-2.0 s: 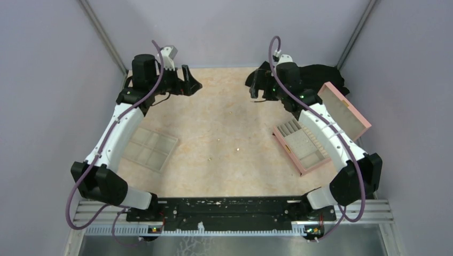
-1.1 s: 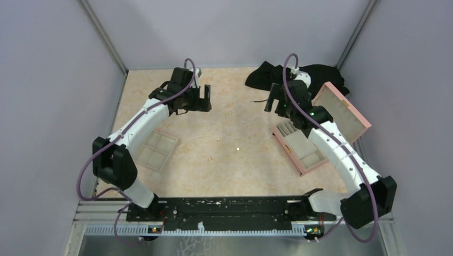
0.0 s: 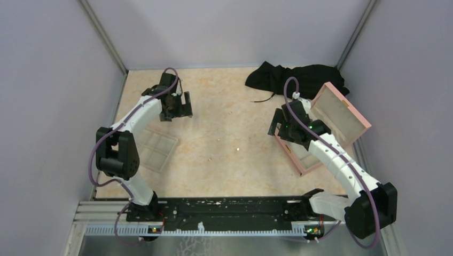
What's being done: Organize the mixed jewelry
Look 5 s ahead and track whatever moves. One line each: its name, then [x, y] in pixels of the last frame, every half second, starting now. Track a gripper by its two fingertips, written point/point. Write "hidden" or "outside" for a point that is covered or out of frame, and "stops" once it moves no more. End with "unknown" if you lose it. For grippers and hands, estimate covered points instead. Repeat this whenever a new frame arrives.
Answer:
clear compartment tray: [149, 149] [149, 149] [165, 140] [168, 137] stops
thin silver chain: [180, 86] [180, 86] [180, 86] hidden hidden hidden hidden hidden [180, 87] [166, 101] [156, 117]
robot's left gripper: [172, 120]/[190, 116] [172, 140]/[188, 133] [188, 133]/[205, 129] [192, 118]/[208, 116] [174, 89]/[190, 85] [175, 91]/[186, 89] [180, 89]/[183, 89] [179, 86]/[179, 86] [175, 74]/[175, 74] [162, 84]/[162, 84] [150, 107]/[150, 107]
robot's right gripper: [272, 131]/[292, 137] [267, 129]/[287, 134] [267, 128]/[287, 133] [266, 121]/[286, 126] [261, 115]/[280, 120] [261, 113]/[281, 118] [262, 113]/[281, 118] [263, 113]/[282, 118] [261, 109]/[280, 115] [259, 108]/[277, 113] [257, 110]/[275, 114]

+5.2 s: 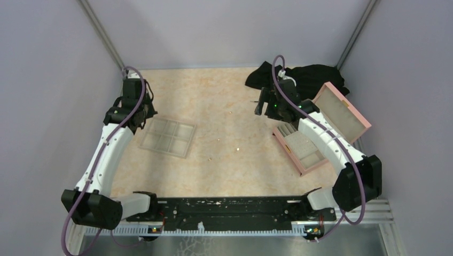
thin silver chain: [154, 121] [156, 124] [157, 128] stops
robot's left gripper: [148, 110]/[148, 110] [145, 112]/[145, 112] [150, 119]/[150, 119] [148, 116]/[161, 111] [179, 118]/[193, 115] [173, 119]/[187, 115] [169, 119]/[184, 113] [169, 118]/[184, 113] [170, 119]/[184, 114] [170, 119]/[185, 114] [150, 119]/[164, 111]
robot's right gripper: [256, 110]/[274, 115] [255, 114]/[273, 119] [255, 115]/[273, 119] [256, 115]/[274, 119] [238, 132]/[251, 130] [238, 152]/[245, 149] [233, 149]/[238, 147] [234, 150]/[237, 149] [235, 150]/[236, 149] [234, 144]/[235, 144] [218, 129]/[218, 129]

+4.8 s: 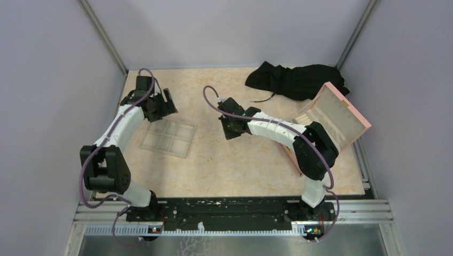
small gold earring: [218, 140] [218, 140] [218, 140] [218, 140] [218, 140] [218, 140] [218, 140] [218, 140] hidden hidden [187, 129]
robot's left gripper: [162, 117]/[176, 111] [145, 121]/[158, 112] [144, 122]/[157, 112] [151, 117]/[166, 110] [206, 132]/[220, 134] [214, 137]/[221, 138] [216, 139]/[219, 139] [219, 139]/[219, 139] [218, 134]/[218, 134] [191, 125]/[191, 125] [183, 125]/[192, 124]
robot's right gripper: [227, 137]/[228, 136] [198, 123]/[198, 123] [180, 127]/[181, 127] [195, 128]/[201, 126] [260, 96]/[266, 97] [267, 104]/[273, 105] stops

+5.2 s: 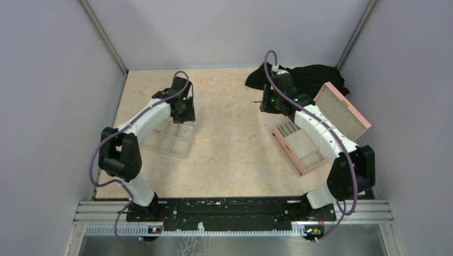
robot's left gripper: [184, 122]/[193, 121] [174, 109]/[184, 107] [173, 110]/[183, 107] [170, 110]/[180, 107] [170, 110]/[180, 107] [171, 111]/[181, 109] stops
robot's right gripper: [260, 107]/[267, 108] [234, 112]/[244, 112] [226, 110]/[235, 111] [229, 114]/[234, 114] [228, 114]/[233, 114] [227, 114]/[232, 114] [230, 113]/[234, 112] [229, 113]/[232, 112] [228, 112]/[231, 111] [229, 111]/[230, 111] [232, 115]/[233, 115]

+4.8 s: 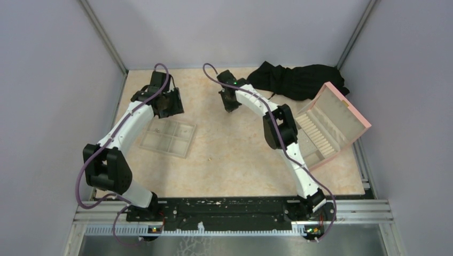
robot's left gripper: [172, 114]/[182, 111] [175, 113]/[184, 111] [195, 115]/[206, 114] [202, 112]/[212, 111] [204, 111]/[214, 110] [203, 111]/[214, 110] [203, 110]/[213, 109] [178, 114]/[189, 110] [154, 114]/[164, 107] stops
robot's right gripper: [229, 112]/[230, 111] [241, 124]/[242, 123] [273, 127]/[274, 127] [305, 148]/[306, 148] [310, 154]/[312, 155] [305, 152]/[311, 155] [281, 124]/[290, 128] [228, 144]/[237, 140] [213, 158]/[221, 152] [208, 159]/[217, 152] [205, 159]/[211, 154]

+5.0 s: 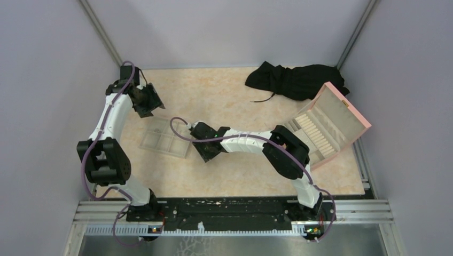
small gold ring: [310, 159] [310, 159] [310, 159] hidden [310, 159] [310, 159] hidden [310, 159] [310, 159] [310, 159] [294, 159]
small gold ring: hidden hidden hidden hidden hidden hidden hidden [308, 163] [308, 163] [308, 163] [291, 162]
pink jewelry box: [321, 129] [321, 129] [321, 129] [321, 129] [321, 129] [321, 129] [321, 129] [321, 129] [321, 129] [321, 129] [311, 133]
robot's left gripper: [153, 114]/[164, 107] [153, 115]/[164, 108] [153, 116]/[164, 109] [156, 117]/[167, 111] [183, 120]/[194, 117] [187, 121]/[199, 118] [188, 120]/[200, 118] [189, 120]/[201, 117] [193, 120]/[204, 117] stops
robot's right gripper: [205, 158]/[211, 154] [207, 160]/[212, 156] [209, 159]/[211, 158] [217, 155]/[219, 153] [262, 136]/[264, 136] [305, 153]/[307, 154] [305, 158]/[311, 162] [301, 138]/[308, 142] [292, 138]/[299, 141] [284, 141]/[290, 142] [278, 139]/[278, 139]

